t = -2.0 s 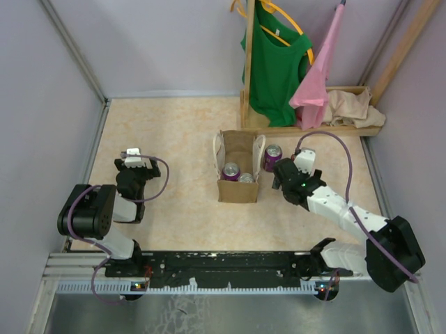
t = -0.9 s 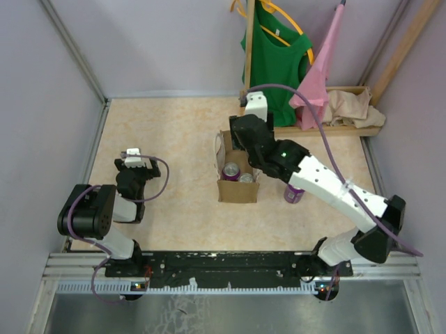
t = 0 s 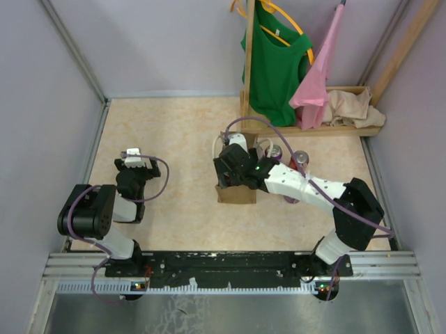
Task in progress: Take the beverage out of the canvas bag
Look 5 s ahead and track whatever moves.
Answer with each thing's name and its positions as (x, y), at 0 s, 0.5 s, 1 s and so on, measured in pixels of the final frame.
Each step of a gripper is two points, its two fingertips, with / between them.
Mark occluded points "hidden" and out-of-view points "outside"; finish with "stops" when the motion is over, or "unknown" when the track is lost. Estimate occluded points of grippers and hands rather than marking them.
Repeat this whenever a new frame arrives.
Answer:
robot's right gripper: (223, 180)/(247, 173) (221, 179)/(243, 172) (222, 177)/(238, 173) (226, 171)/(241, 165) (232, 136)/(251, 130) (281, 119)/(304, 120) (280, 165)/(299, 164) (265, 175)/(282, 173) (261, 180)/(278, 179) (261, 184)/(279, 183) (267, 160)/(290, 160)

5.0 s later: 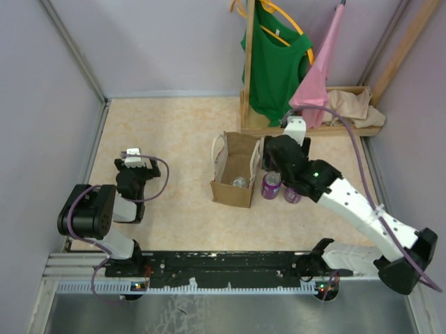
brown canvas bag: (236, 170) (236, 170) (236, 170) (236, 171) (237, 173) (234, 173) (231, 175) (227, 179) (224, 176) (217, 173) (214, 166)
red soda can: (240, 186) (240, 186) (240, 186) hidden hidden hidden hidden hidden hidden (222, 177) (219, 165)
robot's right gripper: (269, 155)/(291, 156) (242, 139)/(261, 134) (225, 162)/(242, 155) (223, 183)/(245, 173) (222, 187)/(245, 179) (222, 189)/(245, 182) (223, 193)/(244, 186) (226, 197)/(242, 191) (225, 195)/(241, 188) (214, 176)/(229, 168) (211, 167)/(226, 159)

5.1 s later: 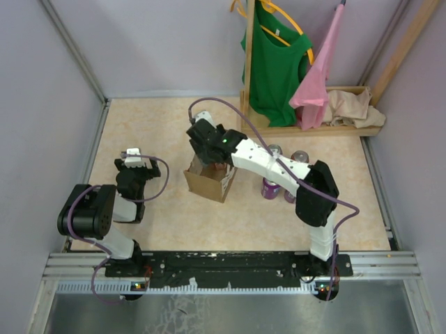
red soda can: (218, 160) hidden hidden hidden hidden (252, 168) (250, 173) (249, 178) stops
robot's right gripper: (208, 158)/(223, 150) (208, 140)/(224, 131) (251, 103)/(274, 99) (259, 140)/(279, 136) (248, 153)/(266, 149) (244, 164)/(261, 160) (242, 175)/(258, 171) (237, 175)/(260, 171) (245, 147)/(272, 144) (322, 145)/(348, 158) (329, 152)/(352, 169)

